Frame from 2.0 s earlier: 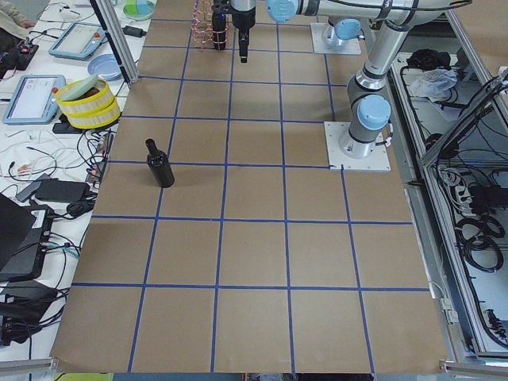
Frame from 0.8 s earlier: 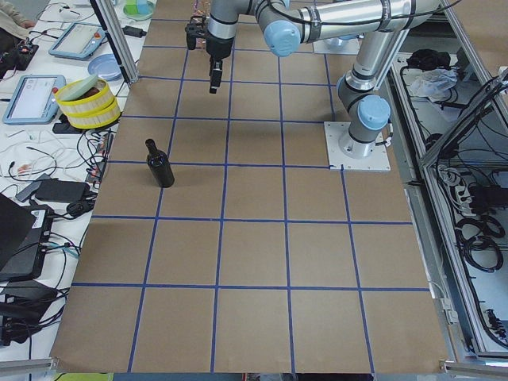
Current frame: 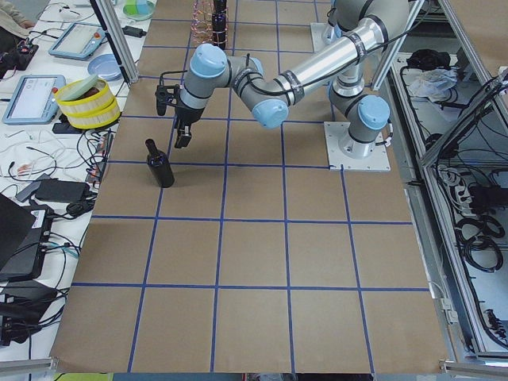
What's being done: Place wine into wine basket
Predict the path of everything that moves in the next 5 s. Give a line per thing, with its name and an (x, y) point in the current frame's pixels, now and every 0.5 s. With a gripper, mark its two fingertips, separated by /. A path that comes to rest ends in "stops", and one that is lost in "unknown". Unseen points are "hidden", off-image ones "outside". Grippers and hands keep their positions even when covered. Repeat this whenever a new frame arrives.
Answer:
dark wine bottle: (160, 166) (160, 166) (160, 166) (160, 166) (160, 166) (160, 166) (160, 166) (161, 165) (161, 165) (168, 144) (182, 119)
robot's left gripper: (178, 146)/(177, 128) (171, 154)/(171, 137) (163, 150)/(165, 133) (157, 153)/(159, 136) (152, 157)/(154, 140) (149, 158)/(152, 141) (149, 156)/(151, 141) (149, 152)/(150, 145) (150, 152)/(151, 145) (153, 132)/(154, 125) (172, 95)/(173, 88)

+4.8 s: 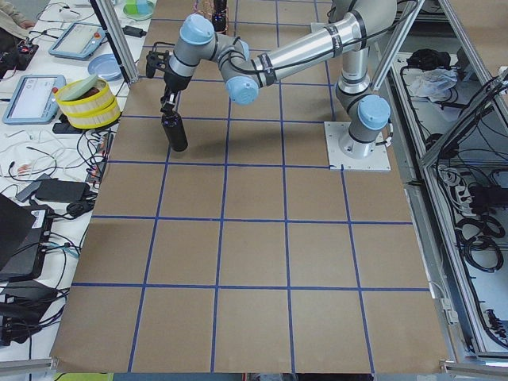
dark wine bottle: (174, 129) (194, 103) (214, 77) (222, 72) (226, 73) (229, 75) (230, 77) stops
robot's left gripper: (164, 111)/(165, 104) (187, 75)/(188, 68) (209, 54)/(210, 48) (220, 57)/(221, 51) (223, 57)/(224, 51) (225, 56)/(225, 51) (225, 58)/(225, 53) (225, 60)/(225, 55) stops

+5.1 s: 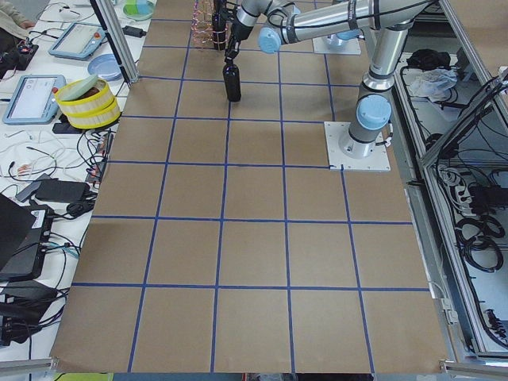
robot's left gripper: (226, 63)/(226, 58) (228, 65)/(228, 52) (230, 52)/(230, 39) (231, 55)/(229, 39) (243, 55)/(241, 39) (241, 59)/(241, 43) (234, 59)/(235, 43) stops
robot's right gripper: outside outside outside (229, 8)/outside (223, 22)/(230, 10) (220, 34)/(228, 23) (221, 47)/(229, 36) (225, 56)/(232, 44) (230, 60)/(235, 50) (231, 60)/(234, 54) (231, 60)/(234, 55)

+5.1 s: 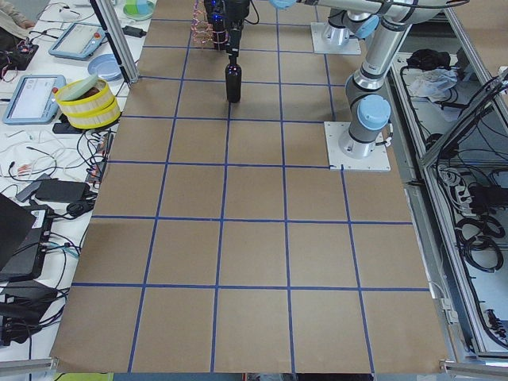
robot's right gripper: (231, 59)/(233, 55) (229, 40)/(232, 36) (233, 2)/outside outside outside outside outside outside outside stops

